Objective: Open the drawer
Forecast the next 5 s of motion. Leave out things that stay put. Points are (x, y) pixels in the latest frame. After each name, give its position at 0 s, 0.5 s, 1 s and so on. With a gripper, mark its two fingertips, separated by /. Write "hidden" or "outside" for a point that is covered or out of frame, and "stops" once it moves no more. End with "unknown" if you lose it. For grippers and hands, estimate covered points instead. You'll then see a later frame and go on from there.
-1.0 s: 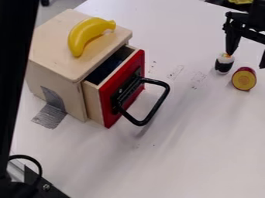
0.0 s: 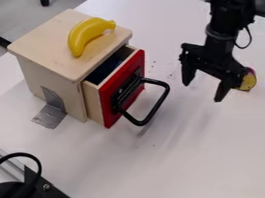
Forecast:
wooden drawer with red front: (109, 82) (109, 82) (109, 82) (109, 82) (111, 83) (122, 88) (131, 93) (132, 94) (133, 94) (133, 95) (135, 96)
black robot gripper: (186, 86)/(217, 102) (160, 95)/(191, 109) (146, 108)/(177, 122) (143, 115)/(171, 128) (151, 120)/(161, 125) (166, 126)/(175, 130) (178, 134)/(187, 138) (180, 135)/(189, 140) (181, 135)/(190, 140) (182, 135)/(191, 140) (184, 138)/(193, 143)

